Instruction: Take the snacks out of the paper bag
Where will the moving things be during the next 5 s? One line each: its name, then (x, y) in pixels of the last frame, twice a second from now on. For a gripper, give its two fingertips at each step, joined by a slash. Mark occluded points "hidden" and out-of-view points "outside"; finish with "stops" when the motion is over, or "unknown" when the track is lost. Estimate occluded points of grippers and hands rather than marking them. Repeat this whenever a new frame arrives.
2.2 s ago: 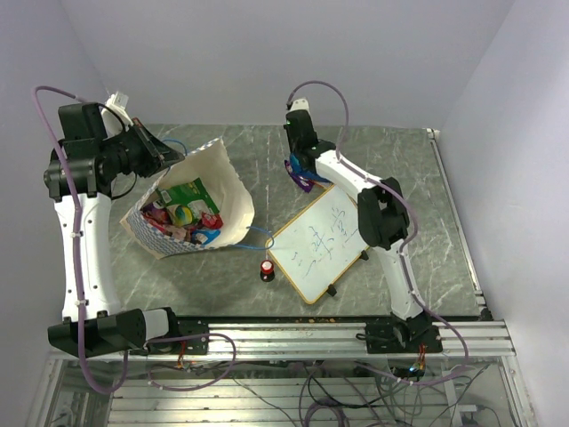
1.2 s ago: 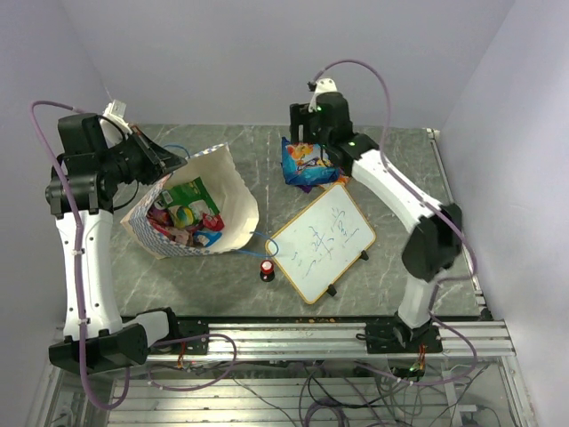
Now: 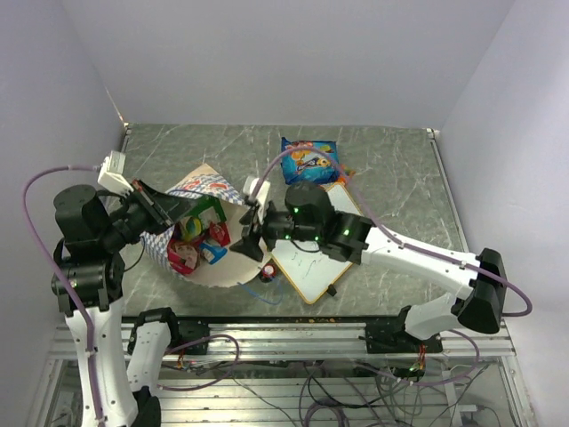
checkered paper bag: (206, 230) (205, 231) (206, 228) (204, 223) (202, 222) (201, 222) (198, 220) stops
green snack bag: (199, 218) (201, 221) (202, 218) (200, 211) (199, 209) (198, 209) (194, 207) stops
large red snack bag: (183, 256) (181, 258) (179, 253) (172, 244) stops
robot's left gripper: (195, 199)/(195, 199) (196, 209)/(196, 209) (195, 202)/(195, 202) (190, 188)/(190, 188) (190, 188)/(190, 188) (191, 190)/(191, 190) (190, 187)/(190, 187) (187, 179)/(187, 179) (181, 175)/(181, 175) (175, 170)/(175, 170) (176, 176)/(176, 176)
robot's right gripper: (230, 247)/(239, 223) (213, 277)/(217, 252) (199, 258)/(212, 236) (182, 229)/(204, 209) (175, 221)/(200, 202) (179, 214)/(187, 207) (183, 210)/(184, 209) (178, 213)/(179, 212) (176, 211)/(177, 210) (180, 203)/(180, 202) (187, 200)/(187, 199)

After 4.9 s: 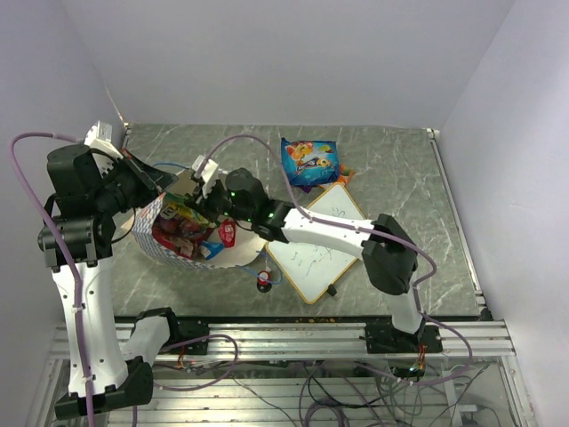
checkered paper bag: (196, 219) (196, 219) (196, 216) (196, 214) (196, 214) (196, 214) (195, 213) (192, 211) (192, 194) (188, 181) (172, 192)
green snack bag: (189, 207) (201, 205) (259, 173) (317, 141) hidden (315, 151) stops
large red snack bag: (175, 240) (173, 239) (170, 237) (167, 235) (169, 237) (168, 236) (167, 235) (163, 232) hidden hidden hidden
small blue snack bar: (209, 249) (210, 246) (209, 245) (207, 244) (208, 245) (208, 245) (208, 244) (206, 242) (219, 221) hidden hidden
small red snack packet: (227, 232) (221, 229) (220, 227) (219, 225) (220, 226) (220, 226) (219, 226) (218, 224) (221, 203) (212, 175) (198, 165)
robot's left gripper: (176, 176)/(176, 176) (177, 175)/(177, 175) (177, 176)/(177, 176) (178, 176)/(178, 176) (177, 174)/(177, 174) (176, 174)/(176, 174) (175, 173)/(175, 173) (171, 159)/(171, 159) (155, 114)/(155, 114) (161, 99)/(161, 99) (165, 135)/(165, 135)
robot's right gripper: (186, 203)/(187, 202) (195, 198)/(196, 197) (244, 171)/(245, 169) (305, 122)/(306, 121) (311, 136)/(312, 135) (301, 147)/(302, 146) (295, 154)/(298, 152) (289, 140)/(308, 128) (290, 163)/(312, 152) (264, 192)/(284, 172) (247, 181)/(268, 161)

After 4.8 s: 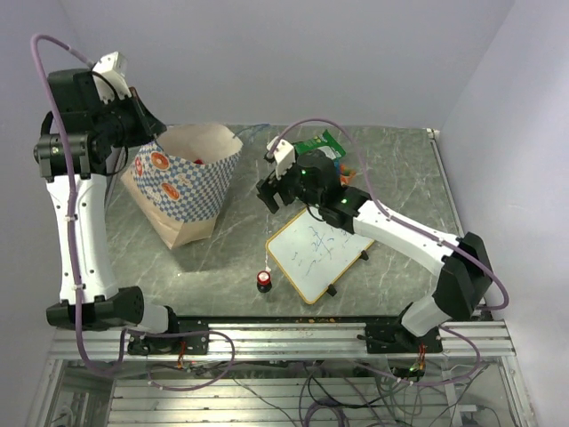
checkered paper bag: (182, 181) (162, 204) (160, 219) (160, 212) (176, 206) (187, 205) (188, 205) (180, 193) (183, 197) (193, 210) (196, 212)
large red snack bag: hidden hidden hidden hidden hidden hidden hidden (171, 214) (168, 219) (167, 225) (170, 229)
purple Fox's candy bag: hidden hidden hidden hidden hidden (185, 213) (186, 213) (183, 206) (184, 200) (190, 202) (192, 204)
small blue snack bar: hidden hidden hidden hidden hidden (218, 220) (219, 222) (207, 225) (199, 231) (204, 235) hidden
small red snack packet: (198, 165) hidden hidden hidden hidden (215, 205) (217, 204) (213, 203) (213, 198) (216, 195) (217, 195)
robot's left gripper: (166, 126)/(166, 126) (162, 139)/(162, 139) (157, 141)/(157, 141) (156, 135)/(156, 135) (154, 126)/(154, 126) (156, 151)/(156, 151) (163, 147)/(163, 147) (160, 109)/(160, 109) (177, 140)/(177, 140) (184, 170)/(184, 170) (189, 171)/(189, 171)
robot's right gripper: (258, 194)/(277, 173) (251, 148)/(275, 139) (218, 157)/(239, 151) (215, 212)/(233, 197) (169, 255)/(182, 228) (236, 176)/(260, 158) (253, 190)/(269, 183) (240, 213)/(241, 213) (221, 232)/(227, 230) (235, 212)/(249, 194) (203, 246)/(206, 221)

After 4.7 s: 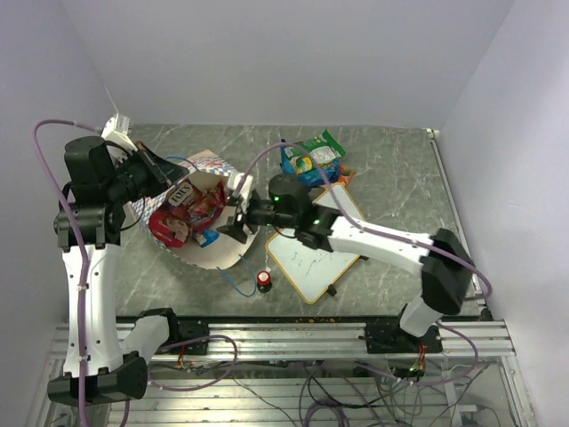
large red snack bag: (169, 227) (171, 231) (172, 234) (180, 230) (188, 226) (197, 224) (213, 220) (267, 177) (346, 131) (360, 147) (375, 164)
purple Fox's candy bag: (191, 203) (194, 205) (196, 207) hidden hidden hidden hidden (206, 222) stops
small blue snack bar: (204, 237) hidden hidden hidden hidden (224, 244) stops
robot's left gripper: (187, 169)/(187, 169) (190, 174)/(190, 174) (193, 182)/(193, 182) (187, 186)/(187, 186) (180, 184)/(180, 184) (176, 183)/(176, 183) (175, 186)/(175, 186) (175, 187)/(175, 187) (180, 187)/(180, 187) (185, 184)/(185, 184) (184, 179)/(184, 179)
robot's right gripper: (217, 228)/(225, 204) (189, 246)/(191, 217) (166, 252)/(168, 227) (179, 229)/(180, 227) (188, 219)/(189, 218) (199, 208)/(200, 207) (219, 207)/(220, 206) (286, 153)/(287, 152) (374, 110)/(376, 110) (428, 136)/(429, 136) (368, 159)/(371, 159)

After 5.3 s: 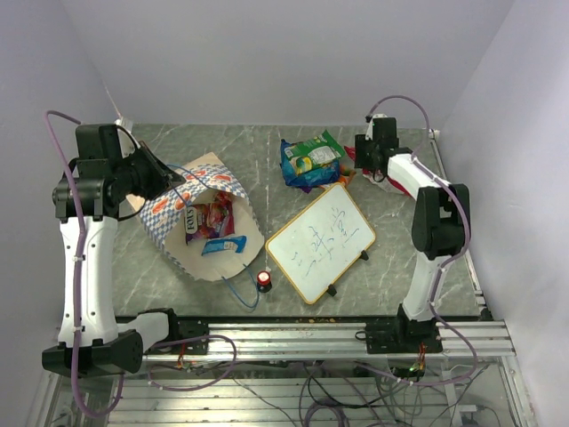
robot's left gripper: (185, 179)/(185, 179) (189, 185)/(189, 185) (189, 184)/(189, 184) (189, 186)/(189, 186) (190, 186)/(190, 186) (190, 186)/(190, 186) (189, 193)/(189, 193) (189, 190)/(189, 190) (188, 187)/(188, 187) (189, 190)/(189, 190) (186, 183)/(186, 183)
robot's right gripper: (356, 162)/(371, 162) (355, 144)/(379, 145) (358, 135)/(376, 143) (353, 160)/(368, 170) (352, 137)/(374, 139) (242, 237)/(251, 208) (222, 266)/(219, 240) (194, 251)/(199, 224) (191, 238)/(198, 212) (190, 225)/(191, 219) (186, 222)/(186, 221)

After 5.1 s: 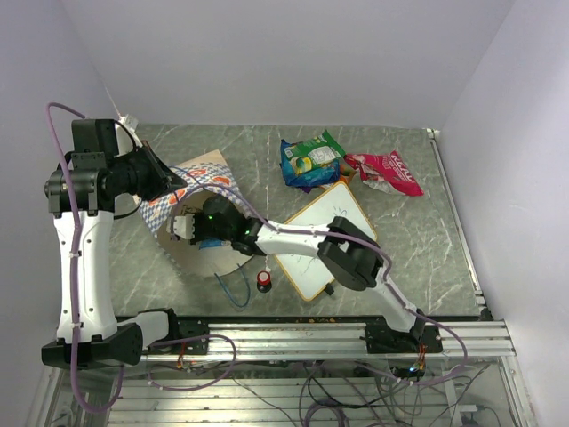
purple Fox's candy bag: (204, 219) (215, 231) (250, 216) (286, 201) (341, 167) (365, 167) (378, 169) (375, 169) stops
robot's left gripper: (186, 182)/(186, 182) (189, 176)/(189, 176) (191, 176)/(191, 176) (194, 180)/(194, 180) (194, 181)/(194, 181) (194, 181)/(194, 181) (193, 183)/(193, 183) (193, 185)/(193, 185) (195, 185)/(195, 185) (199, 188)/(199, 188) (200, 190)/(200, 190)
robot's right gripper: (185, 221)/(185, 220) (194, 230)/(194, 228) (200, 221)/(200, 219) (248, 219)/(249, 217) (338, 143)/(340, 142) (397, 131)/(398, 131) (383, 142)/(384, 142) (360, 156)/(361, 156) (361, 149)/(376, 147) (340, 189)/(355, 186) (235, 225)/(246, 210)

